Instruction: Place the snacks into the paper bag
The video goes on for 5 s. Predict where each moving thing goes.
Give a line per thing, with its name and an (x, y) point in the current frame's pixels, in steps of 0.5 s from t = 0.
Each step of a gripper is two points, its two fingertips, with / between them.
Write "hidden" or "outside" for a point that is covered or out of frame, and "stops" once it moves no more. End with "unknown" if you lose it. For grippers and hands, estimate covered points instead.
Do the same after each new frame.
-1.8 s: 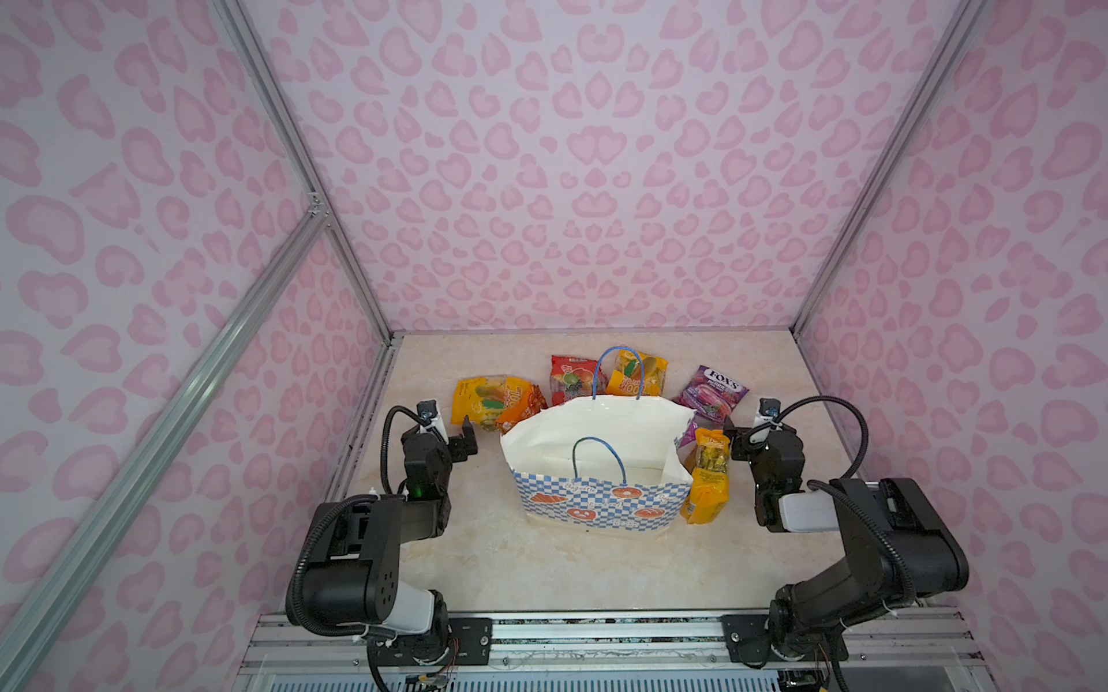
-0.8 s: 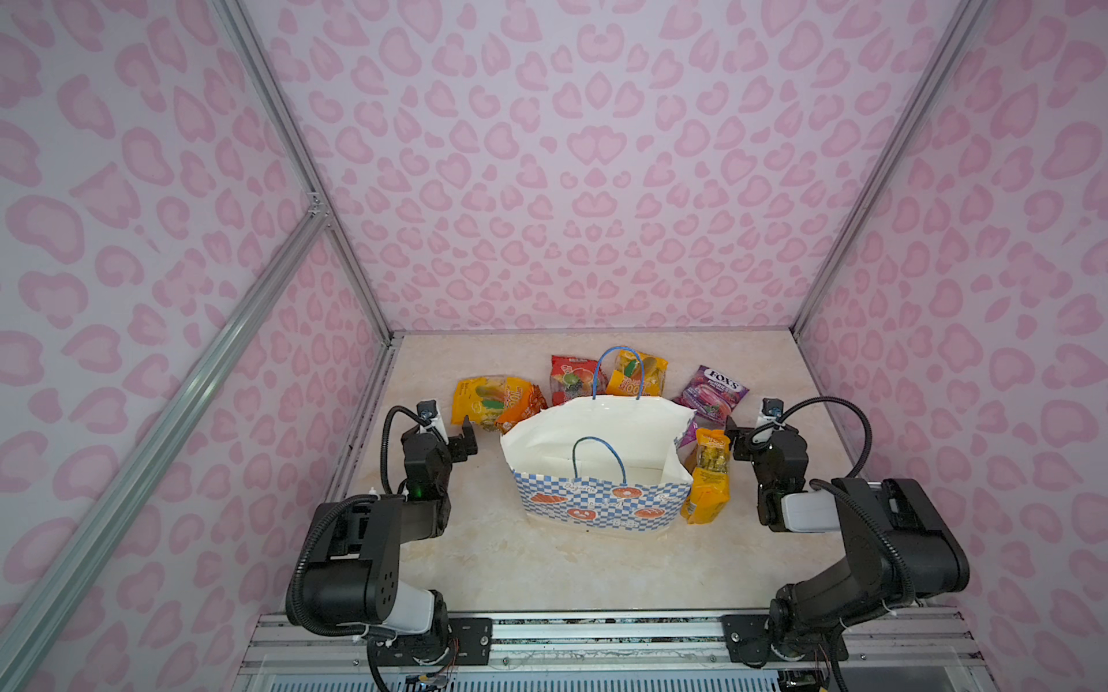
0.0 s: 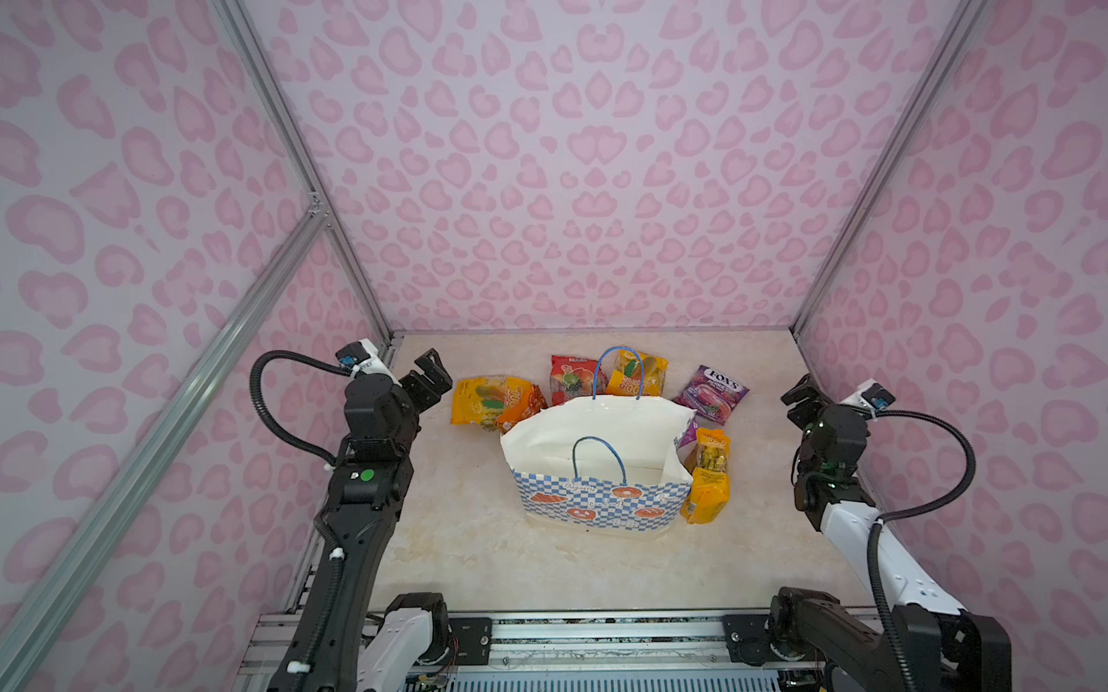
blue checkered paper bag: (599, 460) (599, 460) (599, 460) (597, 461) (581, 465) (506, 472) (472, 450) stops
robot's left gripper: (396, 378)/(437, 352) (454, 438)/(496, 420) (490, 456)/(537, 452) (504, 445)/(520, 445) (478, 437)/(480, 436) (396, 444)/(398, 442) (360, 412)/(392, 383) (365, 407)/(399, 364) (397, 462)/(429, 417) (440, 475)/(481, 442) (435, 493)/(470, 464)
robot's right gripper: (809, 377)/(845, 409) (733, 358)/(772, 375) (713, 387)/(761, 397) (712, 393)/(760, 402) (693, 399)/(740, 403) (630, 404)/(675, 399) (604, 414)/(647, 405) (601, 414)/(644, 405) (595, 414)/(637, 404) stops

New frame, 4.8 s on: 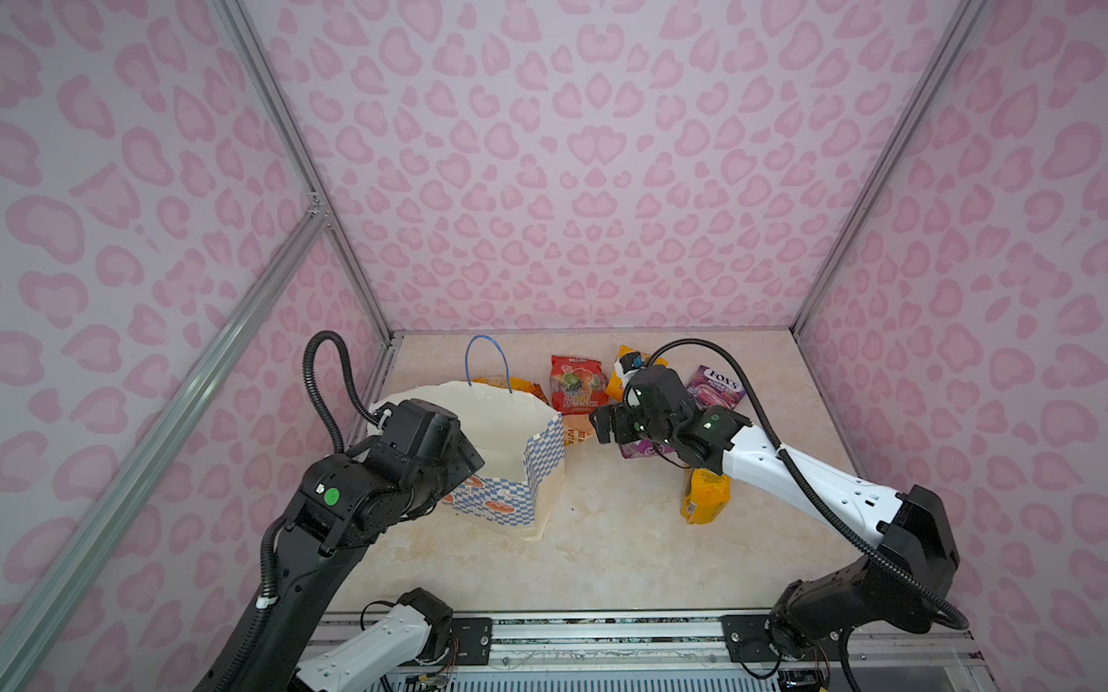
blue checkered paper bag: (471, 452) (473, 455) (478, 452) (446, 442) (412, 431) (420, 442) (442, 417) (451, 412) (462, 427) (466, 438) (459, 454)
small orange snack packet: (525, 412) (525, 412) (525, 412) (525, 412) (525, 412) (525, 412) (525, 412) (534, 428) stops
purple grape snack packet: (654, 436) (654, 436) (654, 436) (664, 433) (673, 429) (677, 426) (680, 422) stops
robot's left gripper: (433, 483)/(474, 450) (441, 481)/(461, 464) (445, 478)/(447, 476) (396, 473)/(399, 471) (363, 446)/(366, 445) (392, 416)/(395, 415) (445, 382)/(447, 381) (430, 385)/(432, 384) (425, 422)/(427, 420) (436, 442)/(438, 440) (424, 458)/(426, 456)
robot's right gripper: (591, 417)/(632, 407) (592, 422)/(633, 412) (590, 425)/(631, 414) (579, 433)/(619, 420) (557, 450)/(599, 438) (559, 454)/(600, 448) (581, 430)/(620, 435) (601, 407)/(641, 415) (598, 430)/(634, 448) (595, 456)/(625, 482) (586, 443)/(605, 463)

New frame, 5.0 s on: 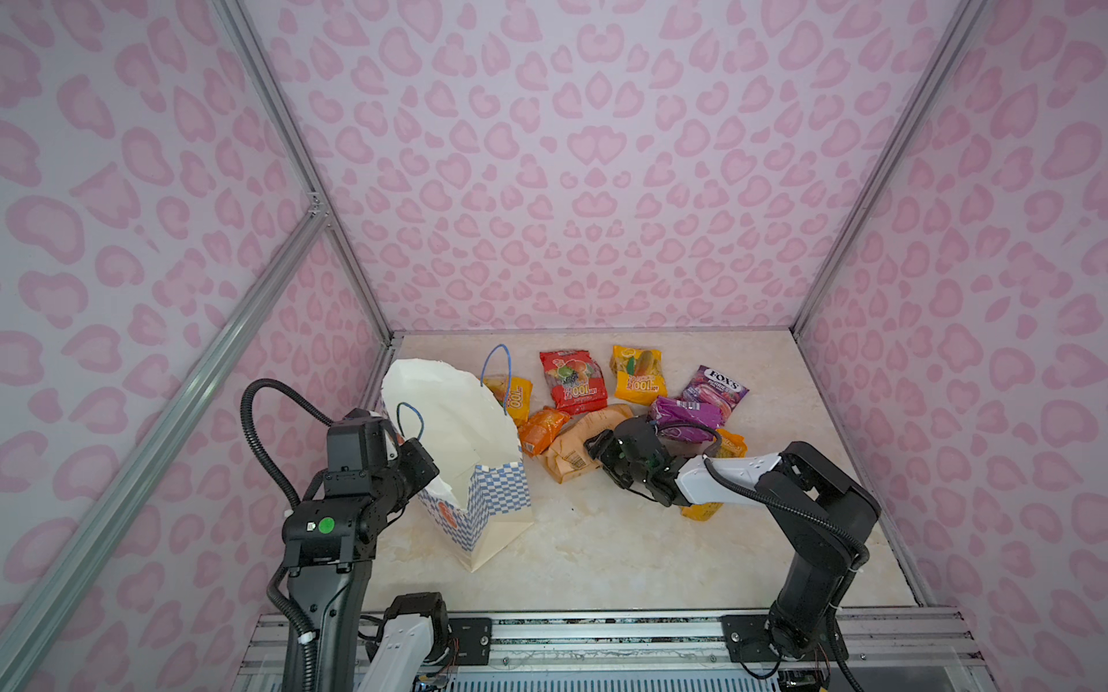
tan snack pouch: (585, 441) (584, 439) (586, 426) (618, 367) (556, 336) (479, 363) (477, 342) (466, 393) (460, 432) (454, 396) (458, 409)
robot's right gripper: (586, 443)/(605, 462) (592, 436)/(603, 445) (599, 426)/(600, 427) (630, 370)/(631, 371) (561, 350)/(562, 349) (494, 381)/(496, 379) (493, 366)/(494, 364) (467, 391)/(468, 390) (470, 426)/(471, 425) (471, 390)/(472, 389) (454, 412)/(456, 412)

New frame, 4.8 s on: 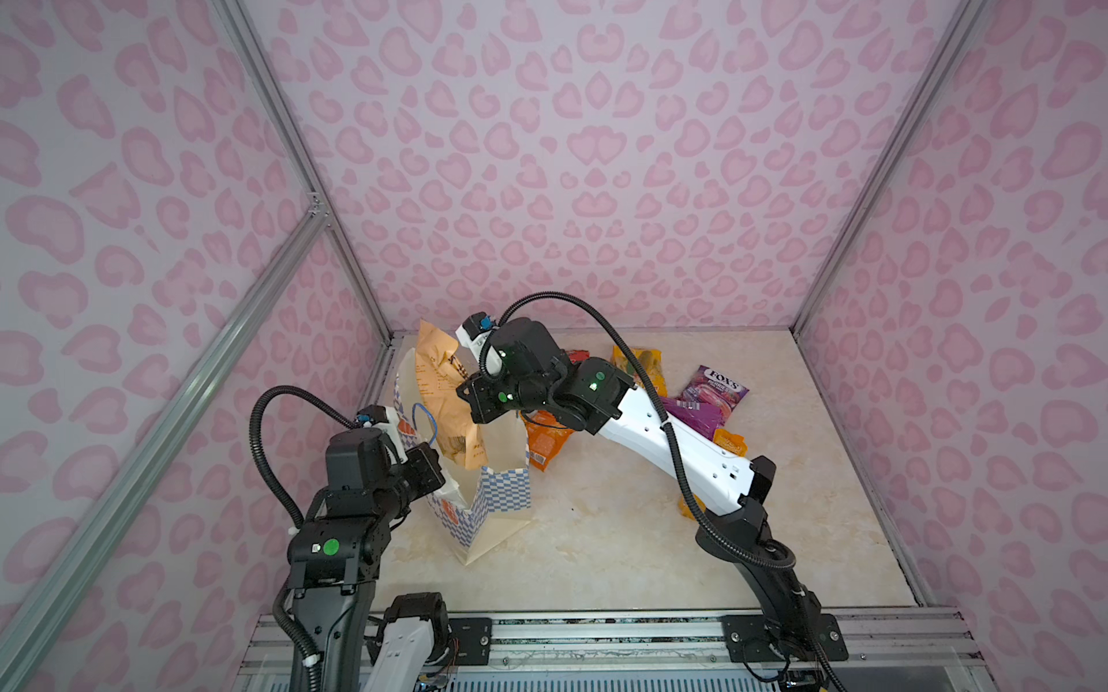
tan snack pouch: (450, 394) (468, 427) (477, 450) (467, 458) (459, 464) stops
long golden yellow snack bag: (712, 476) (712, 476) (712, 476) (712, 476) (712, 476) (712, 476) (712, 476) (712, 477) (711, 476) (703, 450) (672, 395)
robot's right gripper: (457, 393)/(458, 393) (474, 434)/(476, 434) (491, 453)/(492, 452) (462, 443)/(486, 430) (545, 388)/(593, 370) (728, 411)/(776, 435) (709, 450)/(749, 481) (697, 469)/(736, 499) (700, 473)/(723, 492) (699, 451)/(713, 459) (666, 388)/(682, 391)

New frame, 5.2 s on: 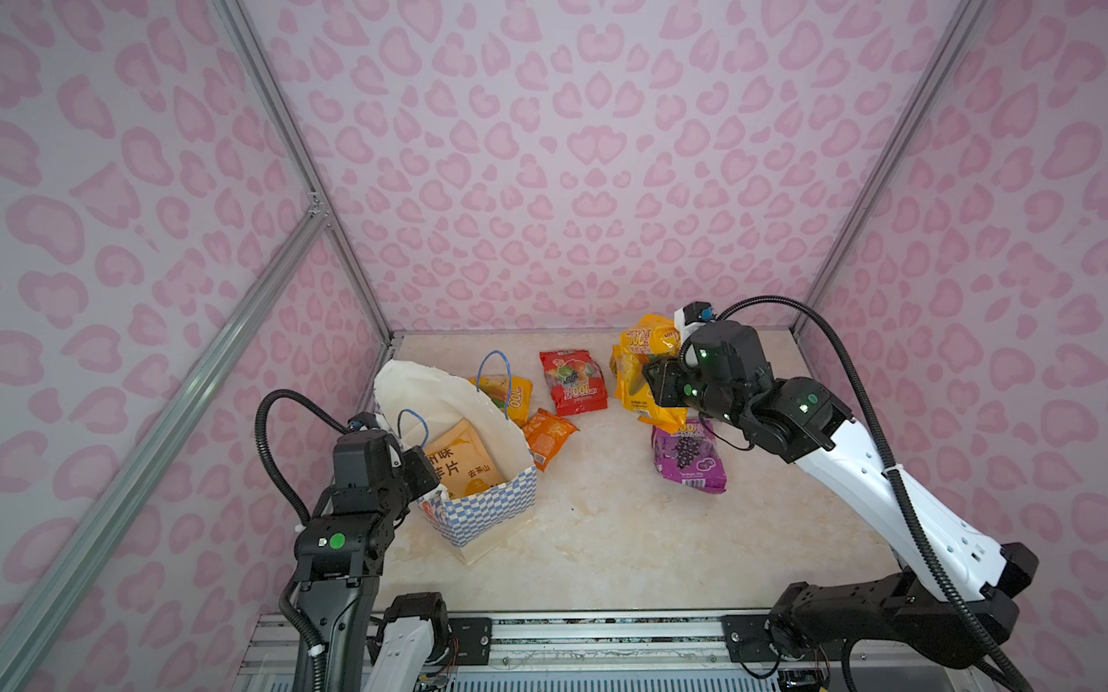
blue checkered paper bag: (455, 455) (455, 455) (457, 455) (457, 456) (454, 460) (450, 461) (443, 464) (429, 465) (415, 468) stops
long golden yellow snack bag: (653, 372) (570, 343) (469, 388) (460, 438) (460, 463) (465, 467) (462, 467) (448, 469) (431, 471) stops
robot's left gripper: (420, 461)/(422, 459) (420, 461)/(423, 459) (420, 461)/(422, 460) (419, 462)/(421, 461) (418, 465)/(420, 464) (412, 468)/(414, 466) (402, 471)/(405, 469) (392, 472)/(394, 470) (372, 478)/(375, 476) (378, 480)/(380, 478) (383, 479)/(385, 478)
robot's right gripper: (645, 368)/(661, 368) (556, 346)/(573, 339) (450, 390)/(465, 380) (451, 437)/(465, 429) (441, 469)/(467, 454) (428, 437)/(469, 408) (563, 412)/(605, 401) (541, 431)/(578, 424) (475, 423)/(509, 406) (504, 426)/(536, 408) (552, 397)/(576, 393)

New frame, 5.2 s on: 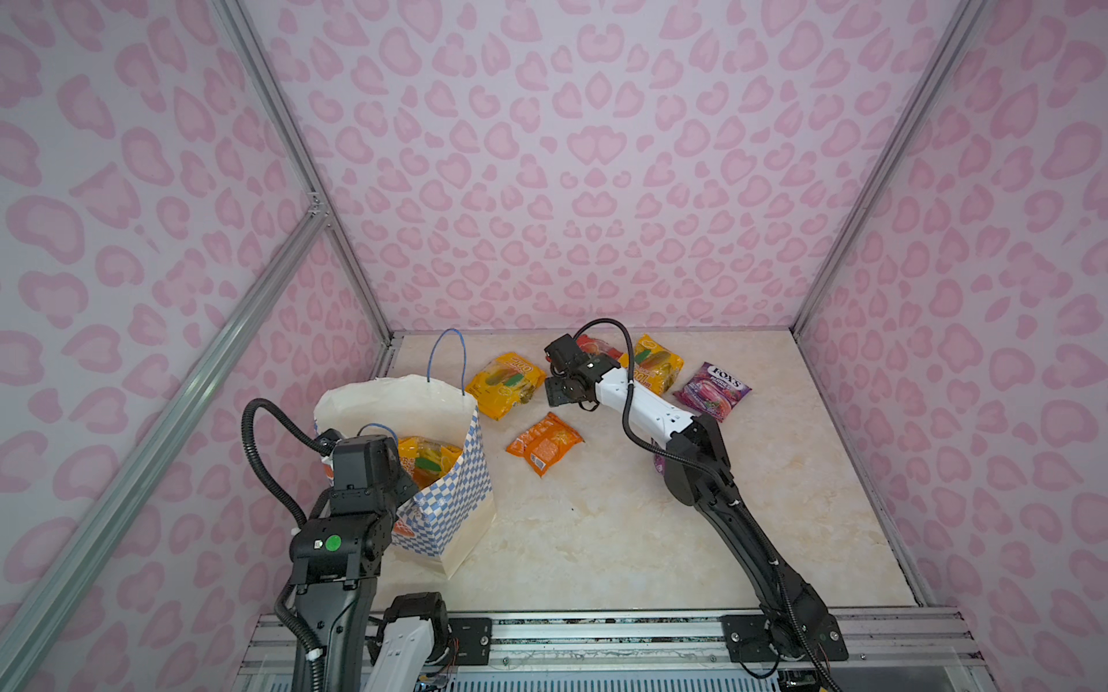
wide yellow mango snack bag: (504, 384) (500, 382) (502, 382) (504, 382) (507, 383) (512, 395) (537, 422) (588, 419) stops
small orange snack packet: (544, 443) (544, 445) (546, 449) (550, 454) (554, 457) (556, 458) (579, 461) (631, 458) stops
robot's right gripper: (549, 395)/(577, 389) (487, 413)/(514, 414) (479, 414)/(499, 428) (488, 407)/(497, 419) (501, 406)/(504, 409) (514, 408)/(515, 409) (539, 455)/(540, 456) (603, 434)/(617, 441) (512, 399)/(548, 384) (443, 384)/(467, 369) (457, 373)/(458, 372)

